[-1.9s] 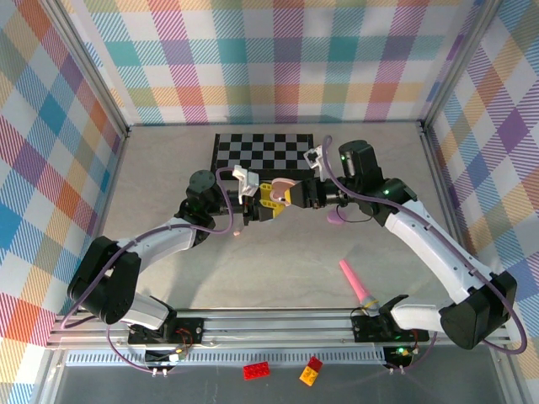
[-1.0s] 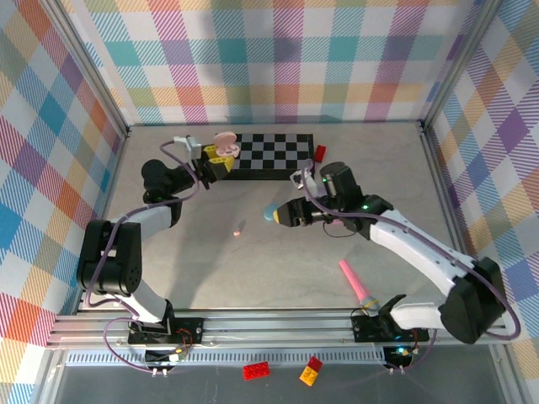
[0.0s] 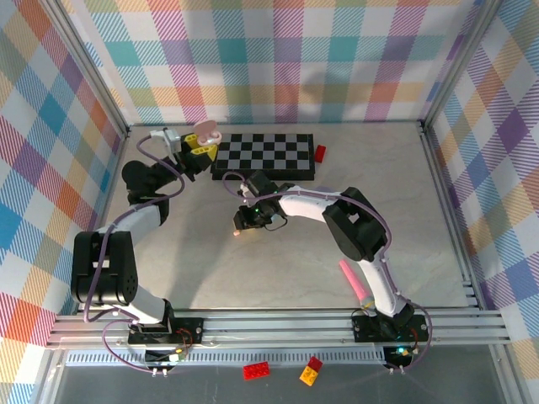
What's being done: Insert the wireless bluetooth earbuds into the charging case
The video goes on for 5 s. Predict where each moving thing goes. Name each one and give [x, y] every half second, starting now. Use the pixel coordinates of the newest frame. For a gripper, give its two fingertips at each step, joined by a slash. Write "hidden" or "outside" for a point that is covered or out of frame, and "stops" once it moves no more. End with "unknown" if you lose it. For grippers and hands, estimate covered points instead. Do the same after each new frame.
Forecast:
pink charging case: [207, 133] [206, 132] [211, 135] [218, 138] [223, 143] [227, 148] [231, 152] [226, 150] [220, 146] stops
pink earbud: [237, 233] [237, 234] [260, 238] [289, 242] [307, 245] hidden hidden hidden hidden hidden hidden
pink earbud: [216, 135] [215, 135] [220, 138] [226, 142] [231, 146] [236, 152] [238, 156] [233, 152] [228, 149] stops
robot's left gripper: [209, 137]/[214, 145] [209, 136]/[213, 144] [208, 137]/[213, 145] [218, 142]/[222, 150] [226, 148]/[230, 156] [232, 154]/[236, 163] [233, 156]/[238, 165] [231, 155]/[236, 164] [220, 150]/[226, 158] stops
robot's right gripper: [237, 227]/[242, 227] [234, 230]/[238, 229] [239, 229]/[240, 229] [278, 233]/[278, 233] [311, 241]/[313, 242] [303, 242]/[312, 245] [293, 252]/[303, 254] [293, 248]/[306, 246] [295, 250]/[303, 242] [296, 250]/[302, 243] [297, 253]/[302, 247]

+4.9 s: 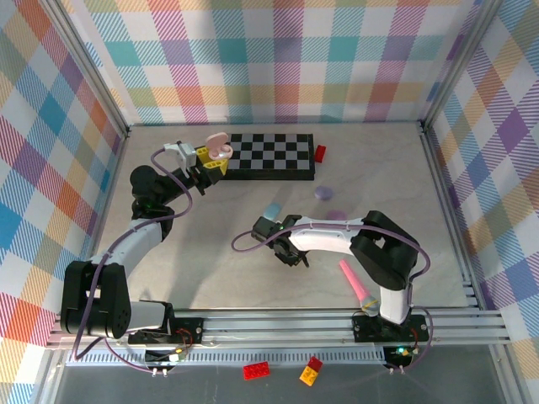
pink charging case: [219, 146] [219, 146] [242, 157] [267, 172] [281, 179] [289, 184] stops
pink earbud: [227, 149] [227, 149] [248, 159] [271, 173] hidden hidden hidden hidden hidden [297, 187] hidden
robot's left gripper: [221, 151]/[226, 159] [221, 151]/[226, 159] [242, 161]/[248, 169] [271, 177]/[276, 186] [288, 185]/[293, 195] stops
robot's right gripper: [297, 253]/[302, 247] [298, 252]/[300, 249] [294, 227]/[298, 225] [291, 201]/[293, 200] [286, 189]/[289, 188] [288, 187]/[290, 187] [288, 187]/[290, 186] [286, 187]/[290, 187] [286, 187]/[293, 187] [288, 172]/[296, 170] [281, 170]/[290, 170]

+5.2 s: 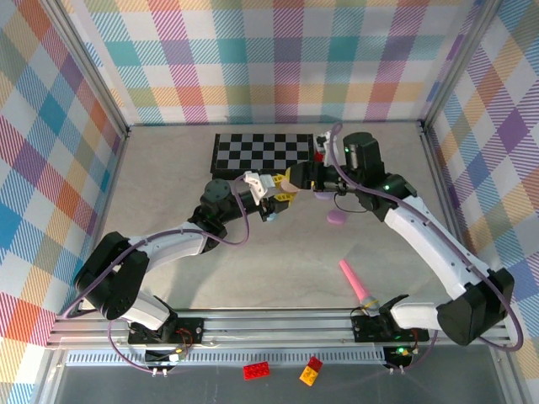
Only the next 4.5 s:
pink charging case: [291, 184] [289, 180] [287, 181] [296, 204] [305, 226] [310, 230] stops
robot's left gripper: [290, 183]/[295, 193] [291, 178]/[296, 188] [289, 173]/[298, 194] [278, 197]/[290, 226] [271, 220]/[280, 248] [264, 213]/[277, 238] [201, 184]/[229, 197] [175, 202]/[203, 204] [175, 200]/[203, 200] [175, 200]/[202, 199]
robot's right gripper: [288, 174]/[299, 174] [290, 177]/[296, 182] [291, 178]/[293, 181] [300, 195]/[303, 198] [304, 223]/[309, 225] [307, 217]/[322, 221] [348, 183]/[378, 183] [358, 199]/[386, 199] [354, 196]/[382, 196] [354, 196]/[382, 195]

